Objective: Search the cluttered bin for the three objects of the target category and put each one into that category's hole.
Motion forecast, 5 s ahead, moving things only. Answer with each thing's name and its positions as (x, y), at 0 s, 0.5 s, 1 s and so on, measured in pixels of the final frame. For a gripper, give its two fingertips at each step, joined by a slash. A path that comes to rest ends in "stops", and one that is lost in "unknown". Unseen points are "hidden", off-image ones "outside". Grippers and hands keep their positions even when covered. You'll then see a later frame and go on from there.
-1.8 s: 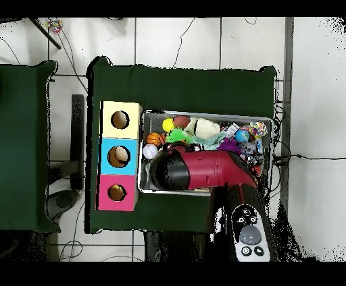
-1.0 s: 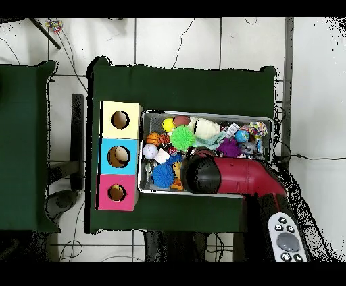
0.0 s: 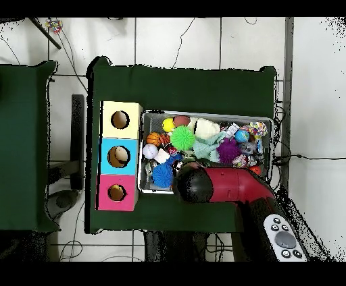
robot gripper: (181, 167)/(201, 168) (170, 169)/(190, 170) (165, 167)/(184, 168) (167, 171)/(187, 172) (169, 173)/(188, 174) (170, 175)/(189, 176) (169, 175)/(189, 176) (169, 177)/(189, 178) (169, 178)/(188, 179) (165, 178)/(185, 179) (159, 175)/(179, 176)

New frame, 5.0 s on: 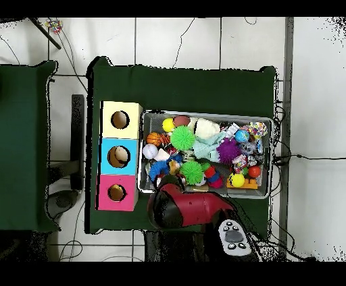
green spiky ball: (192, 173) (192, 173) (195, 171) (198, 169) (205, 161) (207, 159) stops
blue spiky ball: (161, 172) (163, 174) (166, 174) (170, 173) (168, 174) stops
tan plush toy: (174, 168) (174, 166) (179, 169) (185, 170) (186, 162) (184, 158) stops
robot gripper: (159, 175)/(179, 176) (159, 175)/(178, 176) (165, 178)/(184, 179) (172, 179)/(192, 180) (179, 179)/(199, 180) (181, 179)/(200, 180) (179, 179)/(198, 180) (179, 177)/(198, 178) (179, 176)/(198, 177) (178, 174)/(197, 175) (175, 172)/(195, 173)

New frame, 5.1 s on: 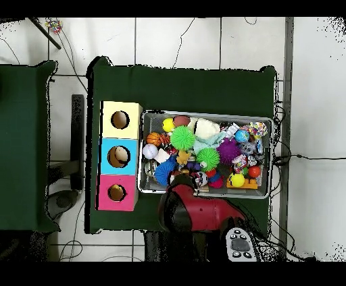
tan plush toy: (183, 157) (183, 157) (183, 157) (183, 157) (183, 157) (183, 157) (183, 157) (183, 156) (183, 154) (185, 151) (185, 148)
robot gripper: (175, 172)/(194, 173) (174, 171)/(194, 172) (174, 171)/(194, 172) (174, 171)/(194, 172) (175, 172)/(194, 173) (175, 172)/(194, 173) (176, 171)/(195, 172) (176, 168)/(195, 169) (175, 164)/(194, 165) (174, 159)/(194, 160) (174, 155)/(194, 156)

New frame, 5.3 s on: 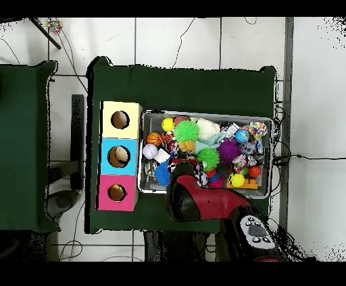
tan plush toy: (187, 146) hidden hidden hidden hidden hidden hidden hidden hidden (190, 172) (190, 172)
robot gripper: (175, 151)/(195, 152) (175, 148)/(195, 149) (172, 147)/(193, 148) (167, 148)/(188, 149) (170, 149)/(191, 151) (177, 154)/(197, 155) (183, 158)/(202, 159) (186, 161)/(204, 163) (186, 164)/(204, 167) (186, 168)/(203, 171) (185, 170)/(203, 172)

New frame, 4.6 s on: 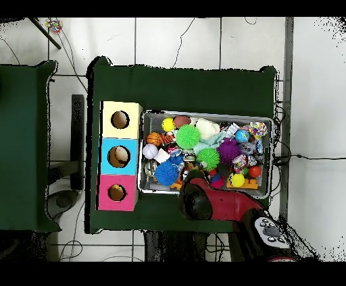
tan plush toy: (190, 172) (190, 172) (189, 172) (187, 172) (183, 172) (182, 173) (183, 175) (186, 174) (188, 172) stops
robot gripper: (185, 169)/(203, 172) (185, 170)/(202, 173) (183, 170)/(201, 173) (180, 170)/(198, 172) (176, 170)/(194, 173) (174, 172)/(192, 174) (174, 176)/(193, 177) (177, 177)/(196, 178) (180, 177)/(199, 178) stops

